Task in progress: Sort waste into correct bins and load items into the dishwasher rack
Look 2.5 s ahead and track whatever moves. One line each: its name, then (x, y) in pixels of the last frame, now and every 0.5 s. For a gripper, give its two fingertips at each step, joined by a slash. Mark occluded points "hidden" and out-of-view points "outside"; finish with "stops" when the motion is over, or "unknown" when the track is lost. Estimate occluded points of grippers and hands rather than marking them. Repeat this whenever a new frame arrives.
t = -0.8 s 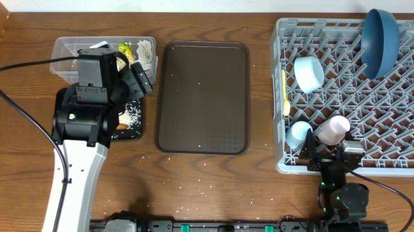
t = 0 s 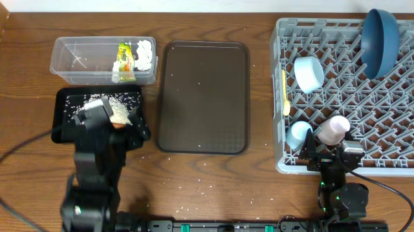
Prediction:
robot's left gripper: (110, 118)/(140, 109) (120, 125)/(151, 125) (123, 132)/(153, 132) stops

